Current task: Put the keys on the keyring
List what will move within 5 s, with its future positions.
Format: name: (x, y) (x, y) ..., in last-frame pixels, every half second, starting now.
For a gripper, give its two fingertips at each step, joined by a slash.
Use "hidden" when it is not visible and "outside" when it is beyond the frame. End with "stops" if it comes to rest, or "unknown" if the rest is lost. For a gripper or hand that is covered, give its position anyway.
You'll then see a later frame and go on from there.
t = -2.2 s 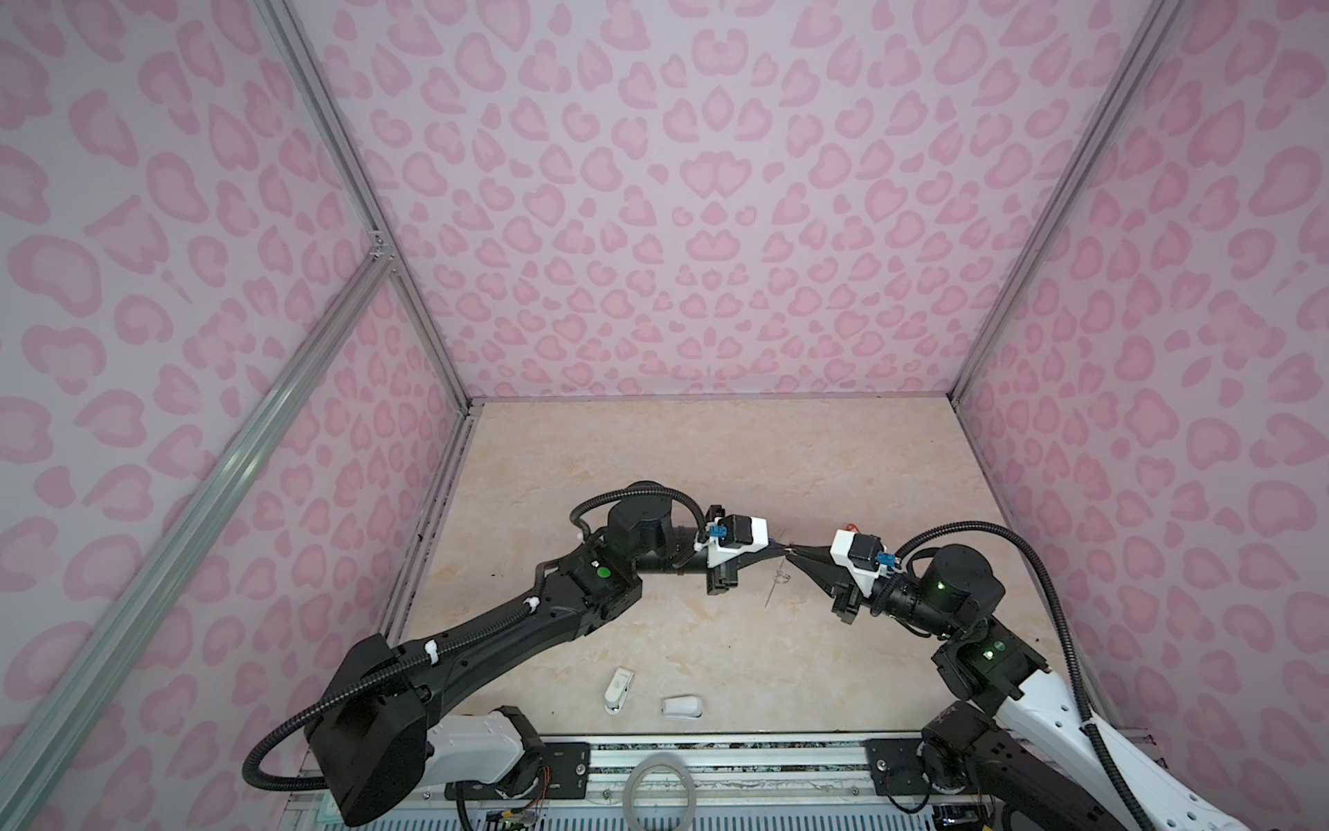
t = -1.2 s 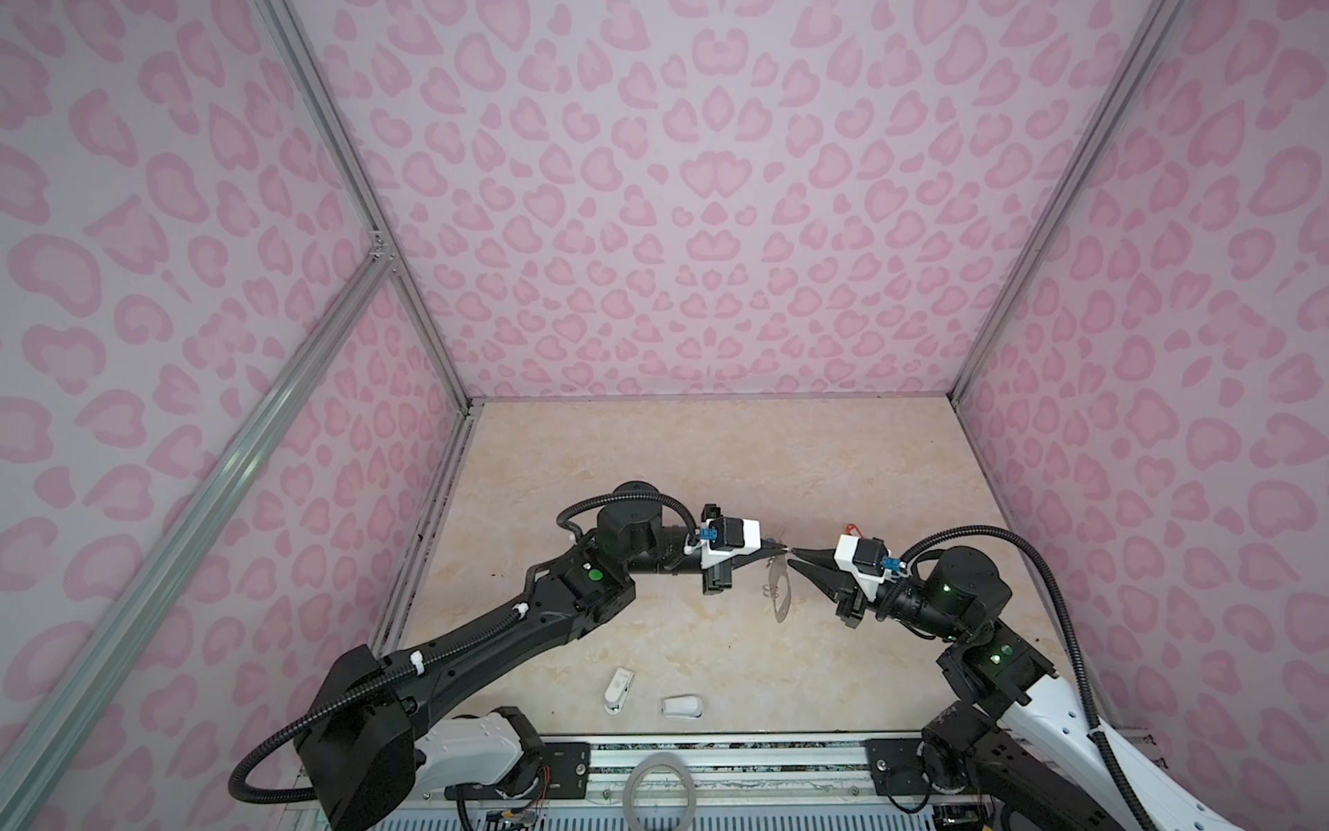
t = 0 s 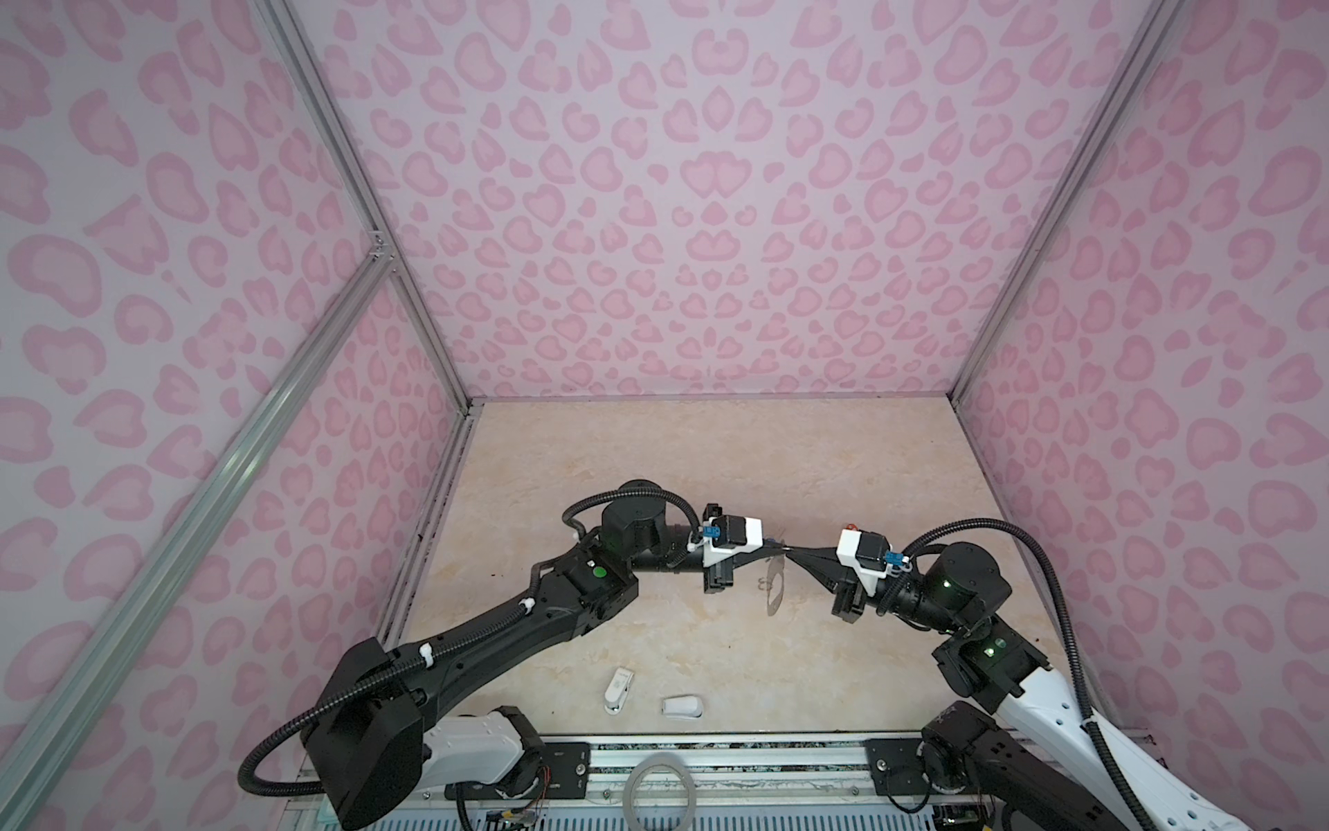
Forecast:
metal keyring holder: (775, 582) (779, 571) (845, 551) (837, 547) (833, 545) (836, 550) (832, 559) (829, 560) stops
robot's left gripper: (786, 551)/(786, 552) (746, 484)/(763, 527) (739, 497)/(761, 515) (754, 525)/(773, 539) (755, 527)/(768, 537) (766, 527)/(777, 536) (770, 534)/(775, 538) (754, 548)/(754, 549) (742, 543)/(753, 549) (737, 554)/(747, 564) (744, 553)/(749, 560)
robot's right gripper: (786, 552)/(787, 551) (797, 546)/(798, 545) (857, 524)/(857, 524) (855, 526)/(856, 526) (848, 526)/(848, 526) (847, 531)/(847, 531) (847, 532)/(848, 531) (846, 536)/(847, 536) stops

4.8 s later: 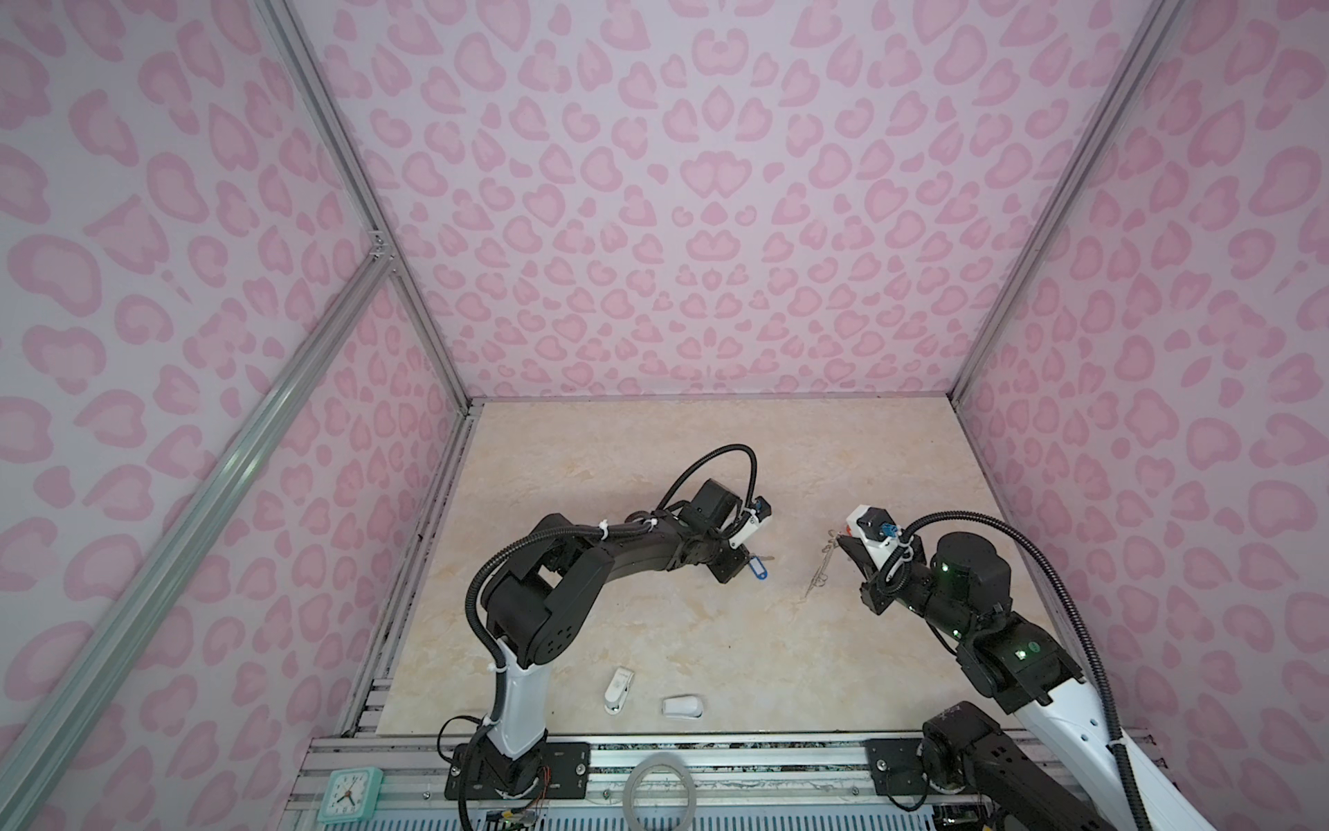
metal keyring holder: (820, 565) (820, 562) (820, 559) (819, 561) (818, 565) (807, 567) (793, 566) (780, 565) stops
key with blue tag: (756, 565) (757, 565) (758, 565) (759, 561) (754, 544) (756, 535) (768, 538) (777, 541) stops
robot's left gripper: (740, 553)/(747, 562) (746, 554)/(750, 560) (744, 556)/(747, 561) (747, 558)/(747, 558) (743, 536)/(743, 536) (748, 524)/(748, 524) (766, 536)/(767, 536) (776, 536)/(776, 537) stops
robot's right gripper: (840, 540)/(840, 540) (838, 541)/(838, 540) (837, 540)/(837, 540) (837, 540)/(838, 540) (836, 540)/(836, 540) (813, 542)/(814, 541) (793, 538)/(793, 538) stops

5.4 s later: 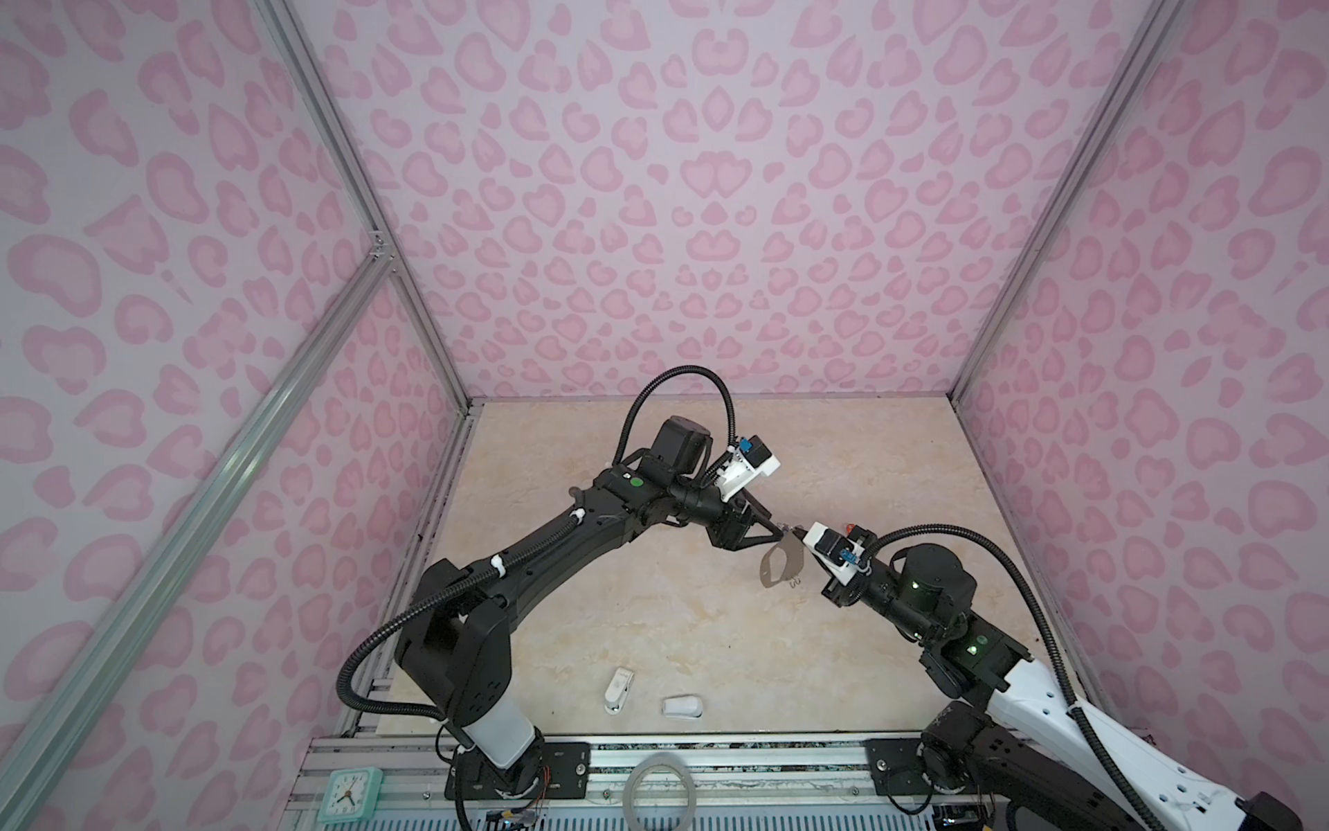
robot's left gripper: (771, 519)/(780, 536) (757, 527)/(763, 555) (763, 524)/(766, 549) (767, 541)/(767, 545) (768, 537)/(768, 538) (769, 541)/(769, 542) (761, 523)/(763, 552) (758, 529)/(761, 547) (763, 541)/(764, 544) (763, 549)/(763, 549) (765, 554)/(765, 554)

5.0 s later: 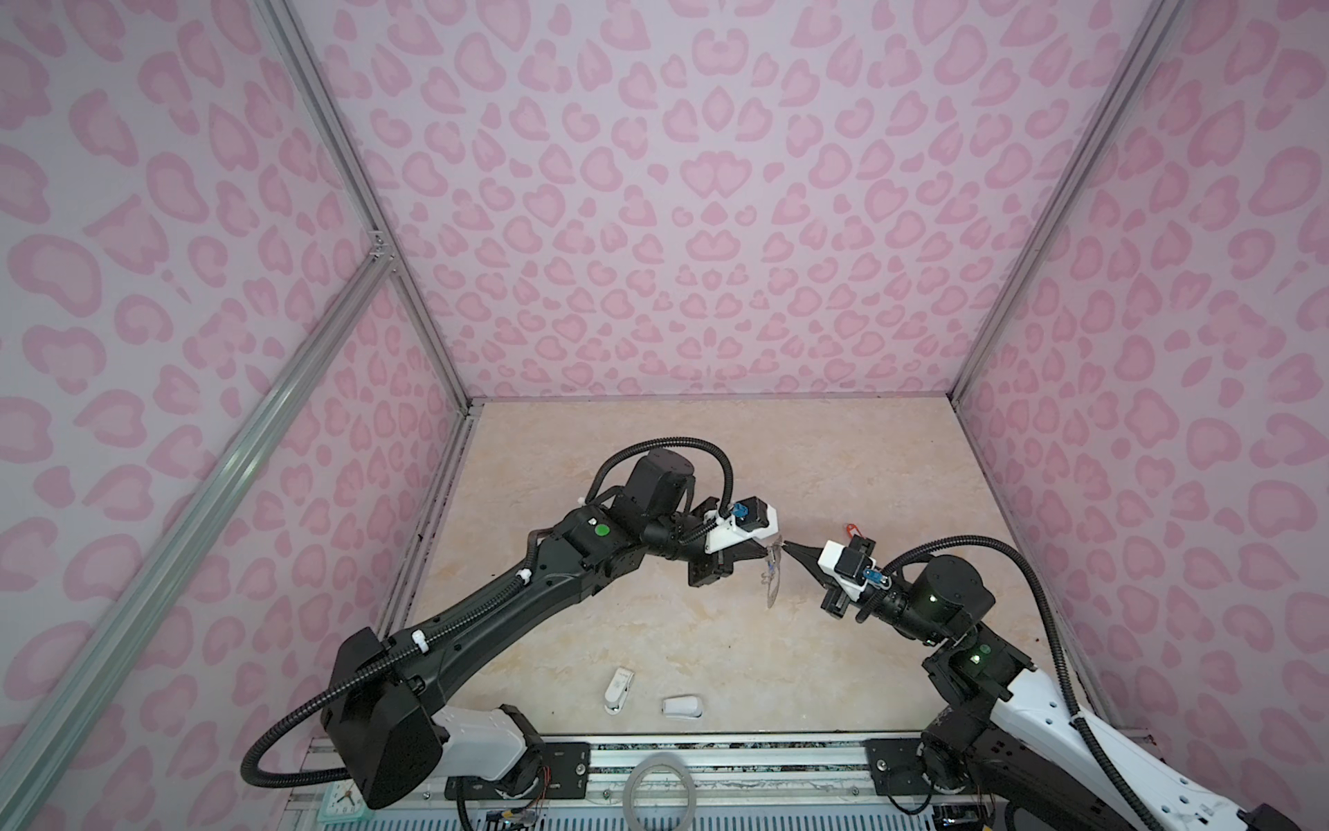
robot's left gripper: (765, 554)/(765, 554) (757, 531)/(760, 555) (768, 532)/(769, 552) (773, 544)/(773, 545) (767, 537)/(767, 538) (767, 532)/(767, 533) (770, 535)/(770, 536) (752, 520)/(754, 543) (761, 539)/(762, 544) (760, 542)/(760, 543) (763, 549)/(763, 549)

